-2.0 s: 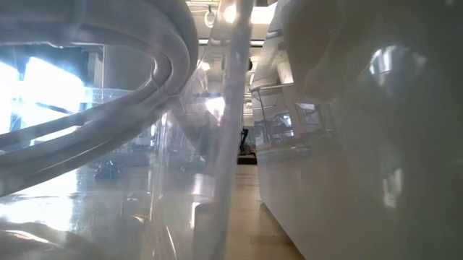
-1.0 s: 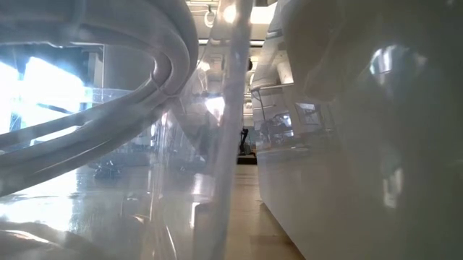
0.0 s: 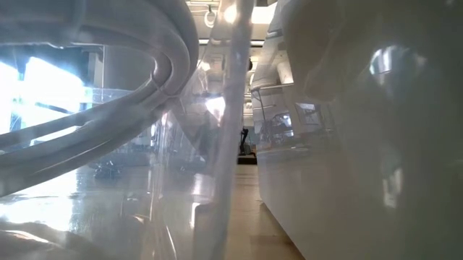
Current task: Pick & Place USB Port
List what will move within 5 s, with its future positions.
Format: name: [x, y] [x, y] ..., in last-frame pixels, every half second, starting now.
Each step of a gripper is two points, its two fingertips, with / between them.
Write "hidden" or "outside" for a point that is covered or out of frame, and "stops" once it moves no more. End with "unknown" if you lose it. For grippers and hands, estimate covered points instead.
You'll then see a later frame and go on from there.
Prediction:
black gripper: outside outside [253, 41]/[261, 47] [261, 31]/[269, 35] outside outside outside outside outside outside outside

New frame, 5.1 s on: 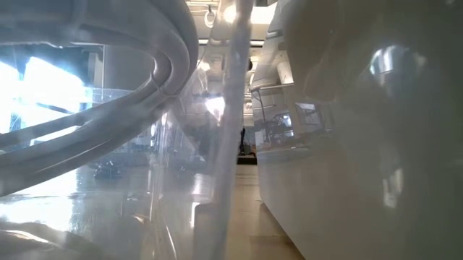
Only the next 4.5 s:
clear plastic container: [119, 129] [119, 129] [119, 129] [119, 129] [113, 128] [101, 128] stops

